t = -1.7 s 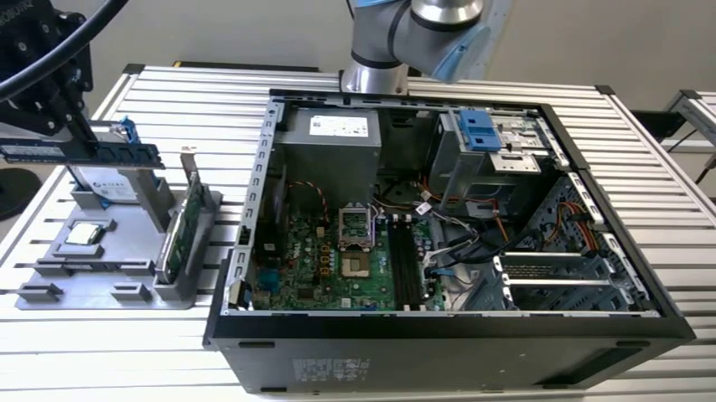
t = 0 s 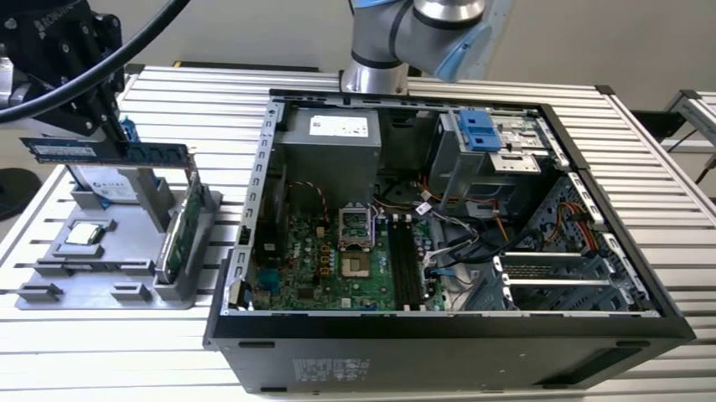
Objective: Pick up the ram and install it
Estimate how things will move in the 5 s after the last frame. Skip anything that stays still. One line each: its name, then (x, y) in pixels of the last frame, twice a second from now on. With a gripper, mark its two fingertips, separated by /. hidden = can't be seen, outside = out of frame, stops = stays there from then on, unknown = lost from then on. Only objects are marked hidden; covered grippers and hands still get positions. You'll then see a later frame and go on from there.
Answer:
RAM stick: (109, 153) (117, 153) (125, 154) (134, 154) (143, 154) (152, 154) (159, 154) (167, 154) (175, 154) (183, 154) (190, 154)
gripper: (118, 152)/(118, 152) (126, 152)/(126, 152) (135, 152)/(135, 152) (144, 152)/(144, 152) (152, 152)/(152, 152) (160, 152)/(160, 152) (168, 152)/(168, 152) (175, 152)/(175, 152) (183, 152)/(183, 152) (191, 152)/(191, 152) (199, 153)/(199, 153)

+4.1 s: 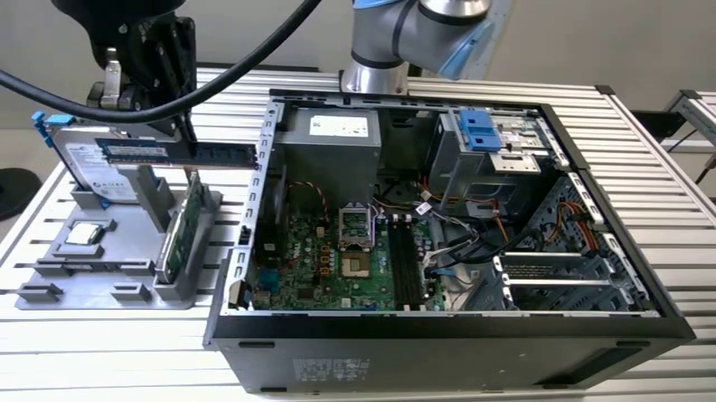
RAM stick: (177, 154) (184, 154) (192, 154) (198, 153) (204, 153) (209, 153) (216, 153) (222, 153) (228, 153) (235, 153) (241, 153)
gripper: (185, 152)/(185, 152) (192, 152)/(192, 152) (201, 153)/(201, 153) (207, 153)/(207, 153) (213, 153)/(213, 153) (220, 153)/(220, 153) (226, 153)/(226, 153) (231, 153)/(231, 153) (236, 153)/(236, 153) (242, 153)/(242, 153) (248, 153)/(248, 153)

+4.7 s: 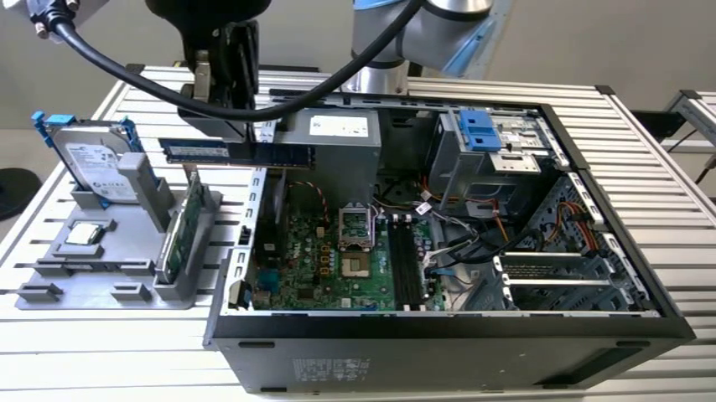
RAM stick: (237, 153) (243, 153) (249, 153) (255, 153) (261, 153) (266, 153) (272, 153) (278, 154) (284, 154) (290, 154) (297, 154)
gripper: (244, 153)/(244, 153) (250, 153)/(250, 153) (256, 153)/(256, 153) (262, 153)/(262, 153) (267, 153)/(267, 153) (273, 153)/(273, 153) (279, 153)/(279, 153) (285, 153)/(285, 153) (291, 153)/(291, 153) (296, 153)/(296, 153) (303, 154)/(303, 154)

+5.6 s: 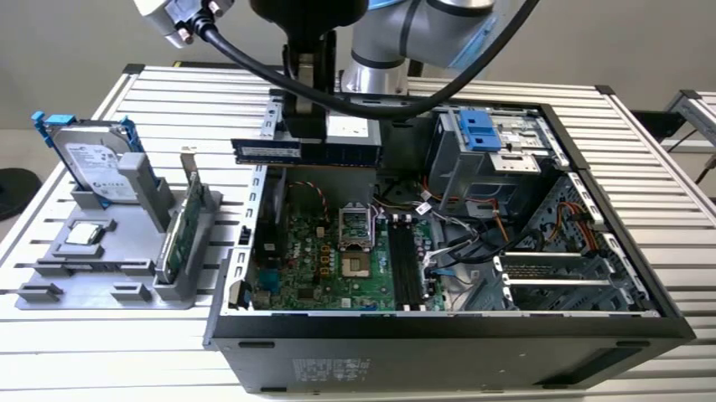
RAM stick: (307, 153) (316, 153) (326, 154) (336, 154) (346, 154) (356, 154) (366, 154) (375, 154) (384, 154) (394, 154) (404, 154)
gripper: (313, 154)/(313, 154) (323, 154)/(323, 154) (332, 154)/(332, 154) (341, 154)/(341, 154) (350, 154)/(350, 154) (362, 154)/(362, 154) (370, 154)/(370, 154) (380, 154)/(380, 154) (389, 154)/(389, 154) (399, 154)/(399, 154) (409, 154)/(409, 154)

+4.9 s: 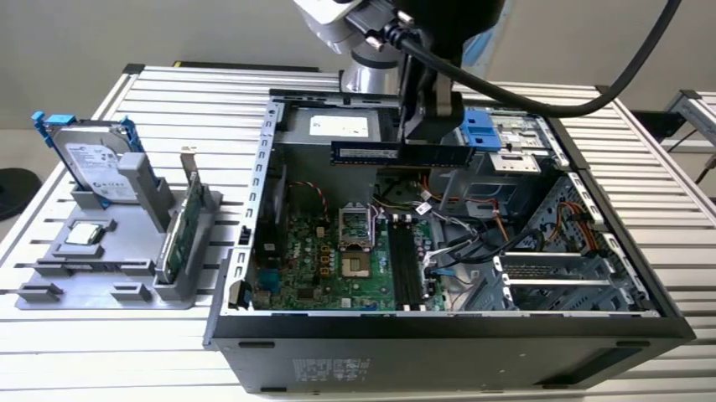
RAM stick: (402, 154) (412, 154) (422, 154) (431, 154) (439, 154) (444, 154) (445, 153) (445, 151) (445, 146) (442, 138) (440, 133)
gripper: (407, 154)/(407, 154) (417, 155)/(417, 155) (427, 155)/(427, 155) (435, 154)/(435, 154) (443, 154)/(443, 154) (449, 154)/(449, 154) (449, 154)/(449, 154) (449, 151)/(449, 151) (448, 144)/(448, 144) (446, 137)/(446, 137) (445, 132)/(445, 132)

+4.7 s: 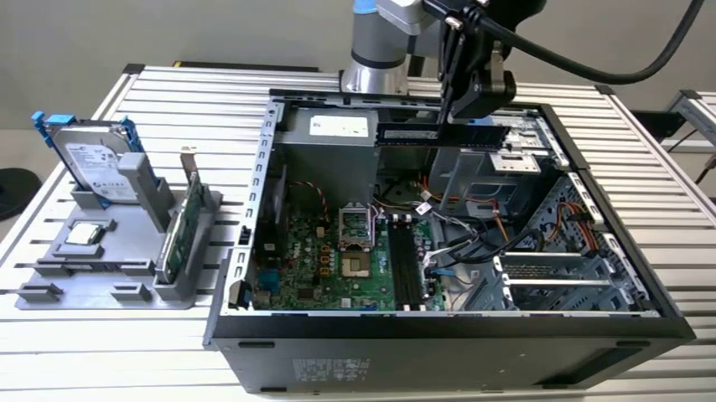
RAM stick: (441, 135) (440, 132) (439, 128) (439, 125) stops
gripper: (446, 135)/(446, 135) (444, 130)/(444, 130) (443, 127)/(443, 127) (443, 125)/(443, 125) (442, 123)/(442, 123) stops

